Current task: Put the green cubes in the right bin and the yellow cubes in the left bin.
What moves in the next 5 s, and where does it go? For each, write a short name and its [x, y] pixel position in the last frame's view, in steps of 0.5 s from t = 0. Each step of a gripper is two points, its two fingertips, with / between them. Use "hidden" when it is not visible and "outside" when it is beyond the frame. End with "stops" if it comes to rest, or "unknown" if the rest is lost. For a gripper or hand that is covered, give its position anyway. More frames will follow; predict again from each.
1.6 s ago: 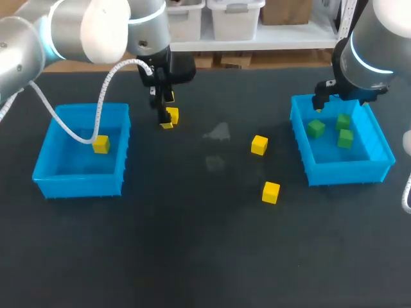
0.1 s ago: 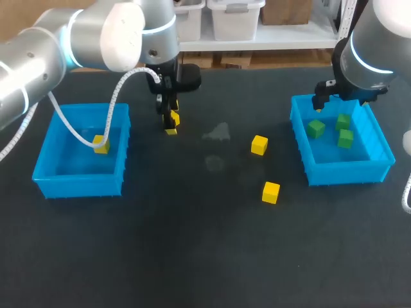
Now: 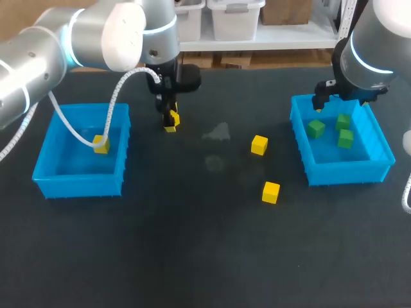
yellow cube: [171, 118] [167, 108] [151, 98] [111, 94] [91, 117] [99, 133] stops
left gripper: [170, 130]/[172, 111] [165, 117]/[165, 99] [148, 103]/[148, 89] [108, 100]/[105, 91] [90, 119]/[86, 107] [104, 125]/[94, 96] [137, 119]/[137, 87] [184, 121]/[193, 88] [225, 133]/[240, 102] [250, 149]/[271, 121] [250, 151]/[269, 125]

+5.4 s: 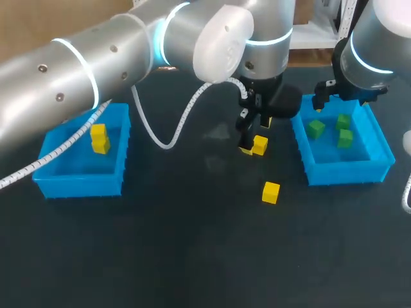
yellow cube: [259, 145] [259, 145] [259, 145] [259, 145] [258, 139] [241, 115] [193, 101] [132, 104] [87, 126] [69, 166] [69, 166]
left gripper: [247, 152]/[265, 126] [247, 157]/[265, 132] [248, 153]/[264, 128] [248, 156]/[263, 132] [248, 144]/[257, 127] [234, 119]/[237, 105] [188, 107]/[186, 93] [130, 110]/[121, 97] [96, 125]/[83, 110] [120, 132]/[102, 105] [168, 137]/[164, 104]

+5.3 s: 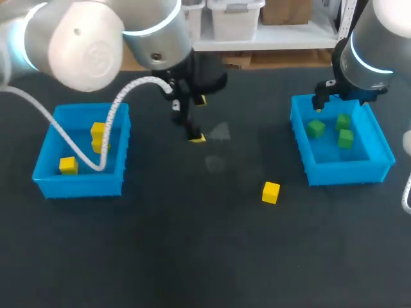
yellow cube: [271, 193] [271, 193] [271, 193] [271, 193] [271, 193] [271, 193] [271, 193] [271, 193] [262, 180] [239, 148] [208, 115]
left gripper: [198, 140]/[201, 104] [216, 150]/[219, 115] [234, 160]/[238, 126] [252, 169]/[256, 137] [251, 184]/[254, 151] [262, 194]/[263, 160] [267, 203]/[269, 169] [269, 207]/[270, 178] [262, 194]/[261, 171] [241, 158]/[236, 141] [212, 122]/[204, 110]

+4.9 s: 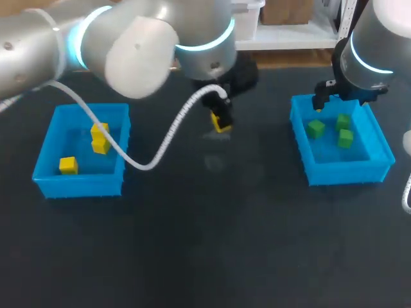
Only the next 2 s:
yellow cube: [221, 122] [155, 98] [96, 109] [81, 134] [75, 155]
left gripper: [225, 129]/[217, 116] [162, 103]/[149, 93] [105, 111]/[87, 103] [93, 127]/[67, 116] [100, 133]/[59, 110]

